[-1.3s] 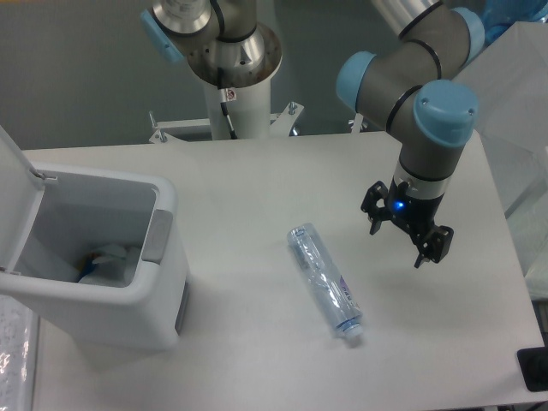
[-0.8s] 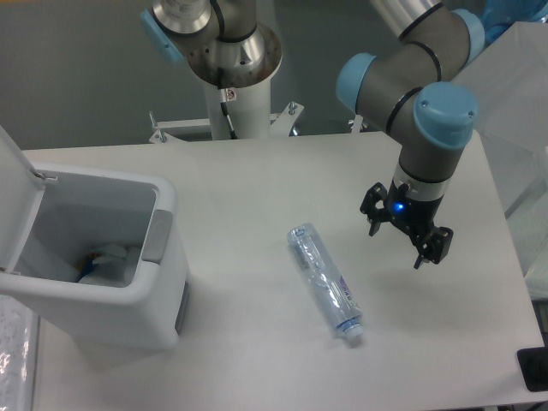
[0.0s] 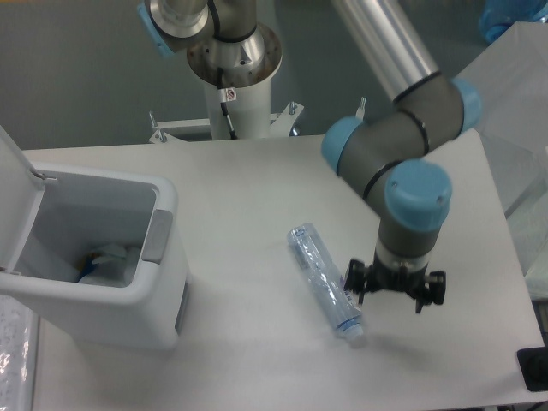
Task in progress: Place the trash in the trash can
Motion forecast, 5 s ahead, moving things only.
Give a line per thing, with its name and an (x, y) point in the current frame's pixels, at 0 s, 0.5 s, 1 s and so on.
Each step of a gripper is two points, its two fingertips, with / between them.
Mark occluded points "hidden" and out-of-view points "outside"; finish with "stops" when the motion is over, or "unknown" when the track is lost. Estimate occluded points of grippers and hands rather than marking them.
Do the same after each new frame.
clear plastic bottle: (325, 282) (325, 282) (325, 282) (325, 282) (326, 282) (332, 281) (332, 281) (330, 278) (314, 296) (262, 305) (170, 342)
gripper: (416, 305)/(363, 296) (407, 334)/(354, 338) (397, 324)/(350, 341) (375, 324)/(335, 337) (367, 327)/(346, 334) (369, 326)/(349, 334) (364, 329)/(356, 332) (362, 332)/(360, 333) (349, 364)/(347, 365) (291, 347)/(287, 347) (194, 305)/(190, 303)

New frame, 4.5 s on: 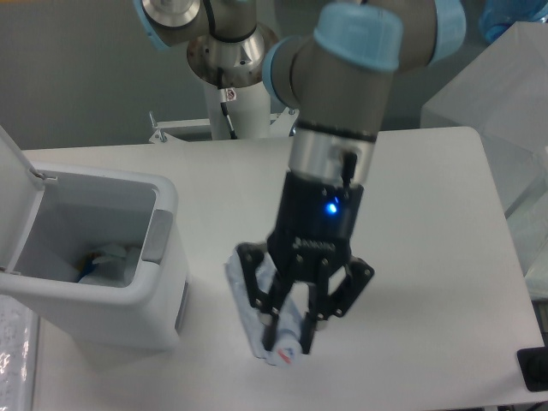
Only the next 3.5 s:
clear plastic bottle: (262, 305) (170, 342) (136, 284) (103, 226) (91, 209) (105, 243) (124, 254) (126, 257)
gripper: (291, 347)/(287, 347) (194, 305)/(190, 303) (138, 223)/(138, 223) (96, 145)/(96, 145) (94, 135)/(93, 135) (143, 168)/(77, 125) (275, 238)/(207, 215) (411, 262)/(357, 243)

